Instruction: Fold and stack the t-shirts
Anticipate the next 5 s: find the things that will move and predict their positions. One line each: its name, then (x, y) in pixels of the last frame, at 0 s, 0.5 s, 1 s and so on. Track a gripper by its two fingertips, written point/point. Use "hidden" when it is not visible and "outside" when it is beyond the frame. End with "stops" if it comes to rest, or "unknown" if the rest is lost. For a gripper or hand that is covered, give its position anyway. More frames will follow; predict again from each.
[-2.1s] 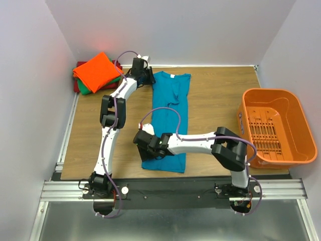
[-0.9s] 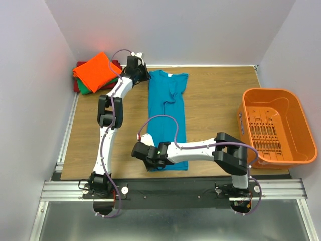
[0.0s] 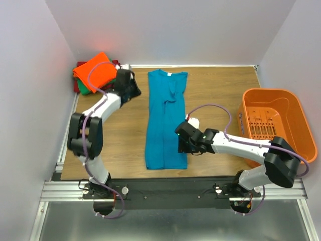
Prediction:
teal t-shirt: (167, 120) (166, 120) (166, 120) (166, 120) (168, 121) (169, 121) (169, 121) (169, 119) (169, 115) (169, 110) (169, 105)
robot's left gripper: (140, 93)/(141, 93) (148, 136)/(148, 136) (150, 150)/(151, 150) (147, 161)/(147, 161) (147, 163)/(147, 163) (147, 160)/(150, 159) (147, 166)/(150, 165) (150, 169)/(151, 169) (159, 142)/(159, 142) (154, 130)/(154, 130) (156, 111)/(156, 111)
robot's right gripper: (178, 149)/(188, 149) (182, 159)/(188, 160) (180, 162)/(181, 162) (183, 160)/(184, 161) (187, 160)/(188, 161) (190, 162)/(197, 164) (187, 164)/(194, 165) (189, 167)/(191, 168) (183, 150)/(183, 150) (183, 131)/(184, 131) (186, 111)/(186, 111)

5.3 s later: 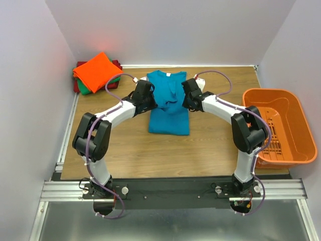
teal t-shirt: (169, 103) (168, 100) (168, 100) (168, 100) (168, 100) (168, 100) (168, 100) (169, 100) (167, 107) (170, 112) (169, 112)
robot's left gripper: (156, 105)/(156, 105) (154, 98)/(154, 98) (149, 100)/(154, 97) (139, 117)/(145, 114) (146, 121)/(151, 118) (148, 125)/(154, 123) (152, 125)/(152, 125) (151, 125)/(151, 125) (149, 137)/(150, 136) (150, 122)/(150, 122) (163, 118)/(163, 118)
robot's right gripper: (187, 105)/(187, 105) (188, 99)/(188, 99) (182, 95)/(191, 97) (187, 112)/(195, 115) (183, 125)/(189, 126) (183, 126)/(188, 128) (185, 127)/(185, 127) (189, 126)/(189, 126) (190, 135)/(190, 135) (188, 134)/(195, 135) (178, 115)/(181, 115)

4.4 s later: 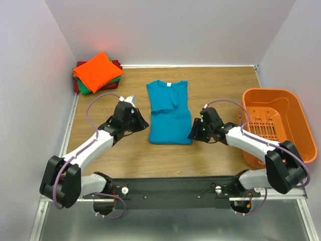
teal t-shirt: (170, 112) (170, 112) (167, 111) (168, 110) (167, 110) (164, 110) stops
robot's left gripper: (147, 126)/(149, 125) (163, 118)/(163, 118) (155, 115)/(155, 115) (158, 108)/(158, 108) (157, 110)/(157, 110) (153, 109)/(153, 109) (152, 109)/(152, 109) (145, 105)/(148, 103) (134, 132)/(138, 129) (138, 140)/(144, 137) (140, 139)/(146, 136)
robot's right gripper: (188, 137)/(196, 139) (179, 115)/(182, 116) (175, 113)/(178, 113) (175, 111)/(178, 112) (174, 111)/(177, 112) (175, 108)/(178, 109) (177, 110)/(180, 111) (182, 108)/(185, 109) (186, 133)/(191, 135) (185, 138)/(190, 141) (184, 138)/(188, 141)

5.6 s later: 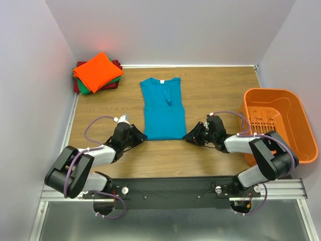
teal t-shirt: (164, 109) (163, 109) (162, 113) (165, 115) (165, 108) (165, 101) (162, 92) (165, 112) (170, 134) (169, 129) (169, 125)
robot's left gripper: (144, 138)/(147, 136) (148, 138)/(148, 138) (146, 142)/(146, 142) (146, 142)/(146, 142) (148, 119)/(148, 119) (154, 95)/(154, 95) (150, 88)/(150, 88) (155, 120)/(155, 120) (155, 142)/(155, 142) (152, 133)/(152, 133) (152, 127)/(152, 127)
robot's right gripper: (184, 137)/(187, 140) (185, 137)/(186, 137) (186, 139)/(186, 139) (187, 145)/(187, 145) (179, 116)/(179, 116) (178, 95)/(178, 95) (174, 89)/(174, 89) (178, 113)/(178, 113) (190, 131)/(190, 131) (193, 121)/(193, 121) (194, 114)/(194, 114)

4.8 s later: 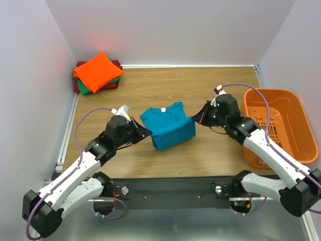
teal t-shirt: (169, 126) (169, 124) (169, 123) (169, 123) (169, 118) (166, 117) (165, 117) (163, 118) (164, 120) stops
robot's left gripper: (151, 132)/(151, 132) (152, 125)/(152, 125) (156, 130)/(156, 130) (159, 136)/(159, 136) (144, 113)/(144, 113) (130, 107)/(136, 101) (149, 118)/(149, 118) (149, 123)/(150, 122) (141, 111)/(149, 107) (139, 127)/(148, 122) (144, 125)/(152, 121)
robot's right gripper: (193, 117)/(193, 117) (192, 112)/(192, 112) (196, 114)/(196, 114) (195, 114)/(195, 114) (172, 92)/(173, 92) (170, 92)/(181, 93) (166, 122)/(173, 122) (161, 130)/(168, 131) (163, 118)/(171, 120) (170, 120)/(178, 121) (176, 127)/(184, 128)

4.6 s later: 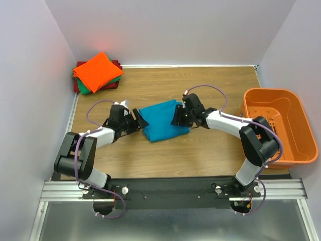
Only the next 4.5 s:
teal t-shirt: (164, 120) (164, 120) (158, 107) (150, 94) (133, 75) (114, 58) (106, 63) (98, 68) stops
robot's left gripper: (140, 129)/(149, 124) (147, 125)/(154, 121) (149, 113)/(149, 113) (138, 93)/(138, 93) (127, 68)/(127, 68) (107, 48)/(107, 48) (91, 56)/(91, 56) (76, 67)/(87, 60) (87, 57)/(100, 49) (133, 96)/(147, 95)
robot's right gripper: (171, 123)/(179, 124) (178, 127)/(186, 128) (178, 121)/(185, 122) (179, 114)/(187, 115) (181, 117)/(189, 118) (180, 117)/(188, 118) (179, 118)/(188, 119) (179, 118)/(188, 119) (182, 114)/(191, 115) (192, 106)/(202, 108)

